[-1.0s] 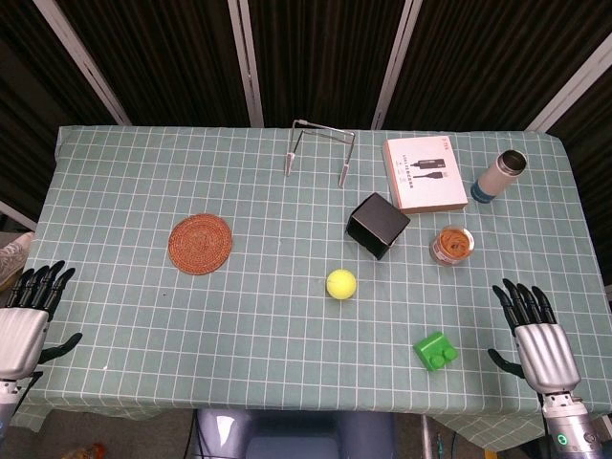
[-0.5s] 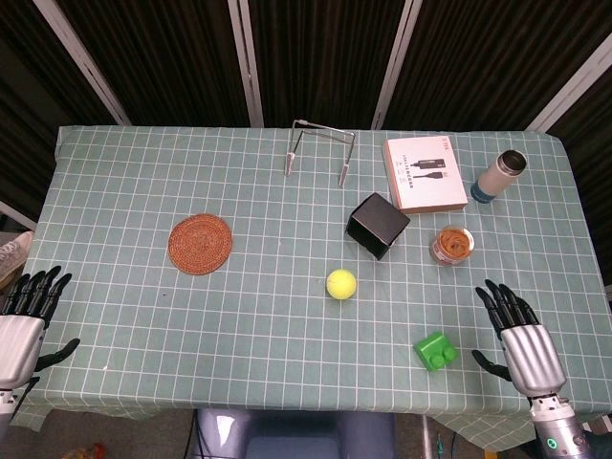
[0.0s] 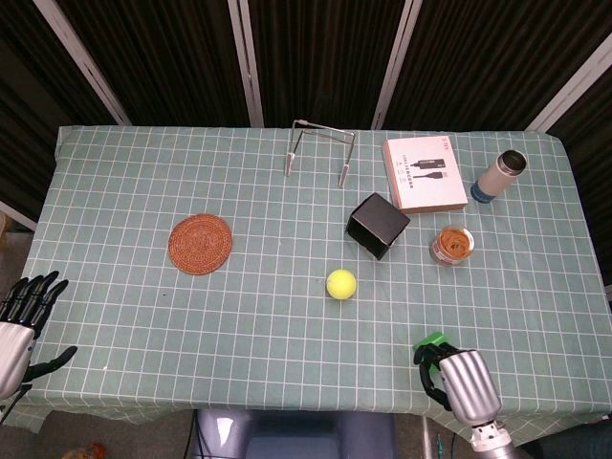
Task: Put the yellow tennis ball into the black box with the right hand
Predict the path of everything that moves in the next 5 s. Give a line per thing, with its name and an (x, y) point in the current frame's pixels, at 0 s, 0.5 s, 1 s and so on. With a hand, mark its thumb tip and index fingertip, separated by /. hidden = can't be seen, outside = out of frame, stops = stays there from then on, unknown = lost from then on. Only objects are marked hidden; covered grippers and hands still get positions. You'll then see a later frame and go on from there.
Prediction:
yellow tennis ball: (341, 284) (341, 284) (341, 284) (341, 284) (341, 284) (341, 284) (344, 281) (355, 271) (372, 261) (384, 249) (381, 238)
left robot hand: (76, 348)/(67, 281) (79, 344)/(74, 276) (73, 336)/(65, 268) (69, 333)/(59, 265) (66, 330)/(55, 262) (67, 328)/(56, 261) (67, 327)/(57, 260) (68, 327)/(59, 261) (70, 328)/(62, 262) (72, 329)/(64, 263) (75, 329)/(68, 263)
right robot hand: (423, 364)/(415, 361) (364, 376)/(358, 376) (327, 353)/(315, 351) (312, 339)/(298, 338) (303, 328)/(291, 327) (309, 315)/(295, 312) (315, 306)/(302, 295) (327, 297)/(314, 282) (344, 285)/(332, 269) (363, 275)/(353, 259) (381, 268)/(370, 252)

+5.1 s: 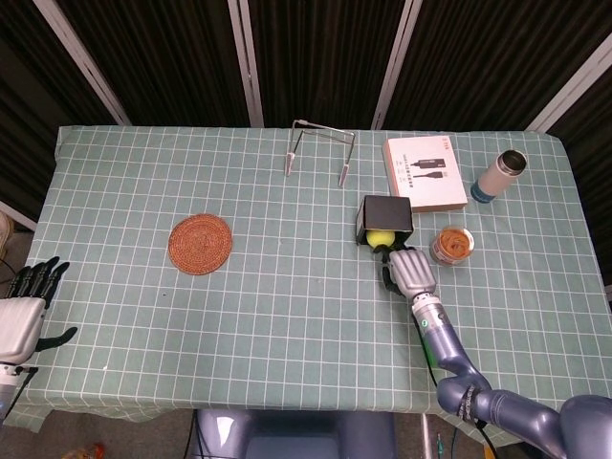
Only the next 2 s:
left robot hand: (76, 329)/(69, 263) (77, 330)/(70, 264) (76, 332)/(69, 265) (75, 340)/(68, 272) (76, 346)/(71, 278)
right robot hand: (384, 267)/(374, 251) (379, 268)/(373, 239) (387, 290)/(380, 246) (438, 330)/(441, 276) (494, 351)/(510, 296)

